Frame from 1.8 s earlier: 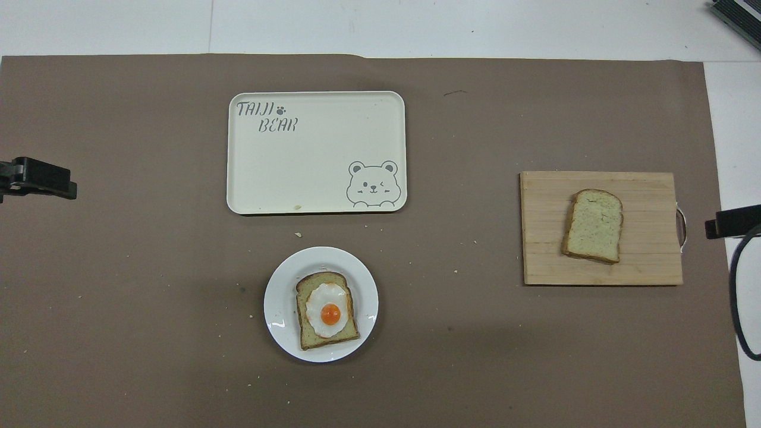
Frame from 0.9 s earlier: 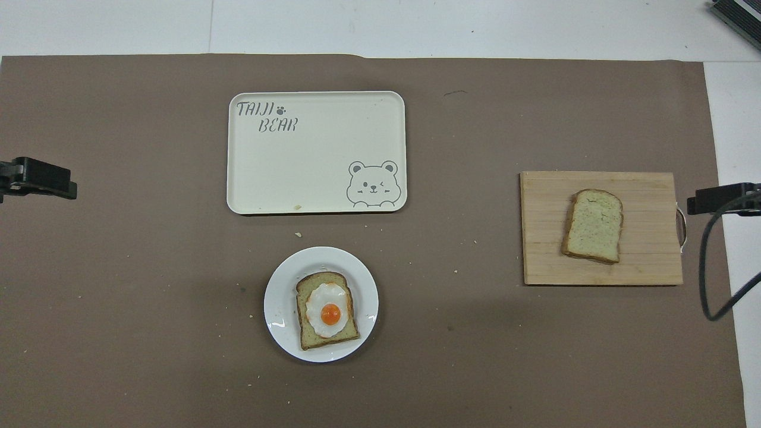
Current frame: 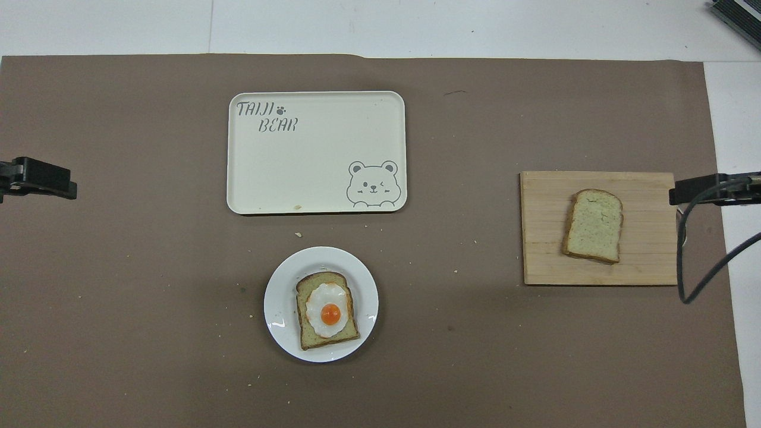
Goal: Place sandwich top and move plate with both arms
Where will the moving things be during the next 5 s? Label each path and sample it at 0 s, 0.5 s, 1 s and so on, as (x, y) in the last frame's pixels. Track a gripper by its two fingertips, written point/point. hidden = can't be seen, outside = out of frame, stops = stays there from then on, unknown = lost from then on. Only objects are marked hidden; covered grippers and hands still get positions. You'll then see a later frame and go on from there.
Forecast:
plain bread slice: (593, 226) (593, 226) (593, 226) (593, 226) (593, 226) (593, 226) (593, 226) (593, 226) (593, 226) (593, 224) (580, 217)
robot's left gripper: (69, 191)/(0, 195) (69, 191)/(0, 195) (69, 191)/(0, 195) (69, 191)/(0, 195) (69, 191)/(0, 195) (69, 191)/(0, 195) (69, 191)/(0, 195) (72, 195)/(5, 200) (93, 219)/(43, 223) (157, 251)/(123, 245) (188, 272)/(163, 265)
robot's right gripper: (741, 196)/(675, 196) (740, 197)/(675, 197) (740, 198)/(674, 197) (739, 199)/(673, 198) (737, 200)/(672, 199) (693, 194)/(638, 191) (649, 207)/(607, 201) (634, 225)/(596, 220) (618, 226)/(603, 224) (614, 222)/(611, 222) (602, 209)/(599, 209)

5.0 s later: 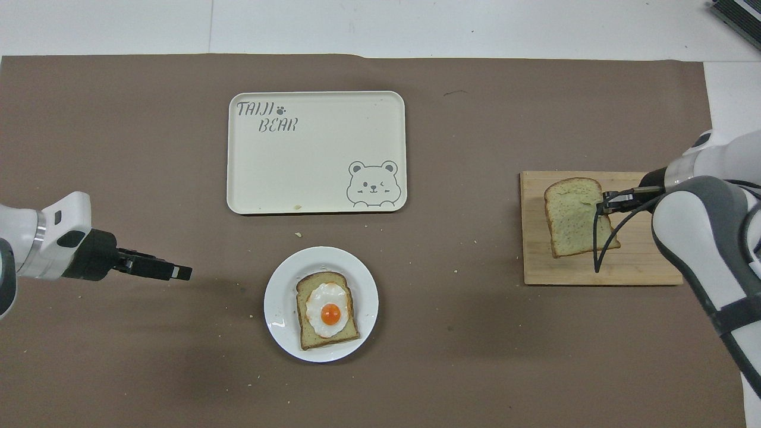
plain bread slice: (579, 216) (475, 230) (357, 270) (322, 293) (320, 297) (320, 297) (320, 297) (320, 297) (325, 298) (327, 292) (314, 260)
round white plate: (321, 304) (321, 304) (321, 304) (321, 304) (321, 304) (321, 304) (321, 304) (321, 304) (327, 304) (329, 299) (314, 269)
bread slice with fried egg: (327, 310) (327, 310) (327, 310) (327, 310) (327, 310) (327, 310) (327, 310) (327, 310) (332, 310) (334, 305) (319, 276)
robot's left gripper: (188, 273)/(163, 265) (183, 272)/(158, 265) (178, 270)/(154, 265) (176, 270)/(151, 265) (176, 269)/(151, 265) (195, 274)/(172, 275) (252, 292)/(229, 294) (281, 310)/(265, 310) (291, 318)/(286, 318) (291, 313)/(288, 314) (270, 279)/(268, 279)
robot's right gripper: (601, 209)/(598, 209) (491, 220)/(489, 220) (373, 258)/(370, 258) (336, 291)/(333, 291) (385, 253)/(357, 253) (512, 211)/(461, 210) (626, 235)/(569, 229) (723, 235)/(660, 232) outside/(708, 211) (758, 230)/(688, 222) (754, 215)/(683, 211)

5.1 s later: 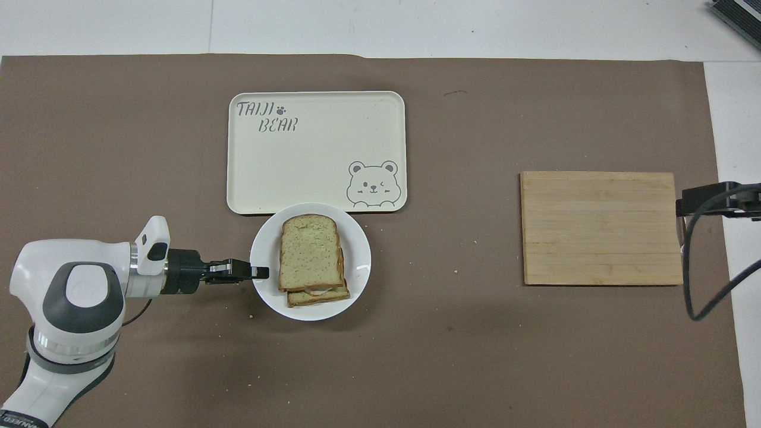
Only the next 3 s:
plain bread slice: (310, 252) (303, 195) (295, 159) (306, 151) (312, 147) stops
round white plate: (310, 262) (303, 205) (297, 168) (308, 160) (314, 156) stops
bread slice with fried egg: (316, 269) (309, 212) (303, 174) (313, 165) (319, 160) stops
robot's left gripper: (267, 270)/(265, 271) (259, 217)/(257, 218) (256, 179)/(255, 181) (275, 168)/(270, 172) (258, 139)/(235, 155) (200, 155)/(158, 164) (110, 193)/(45, 194)

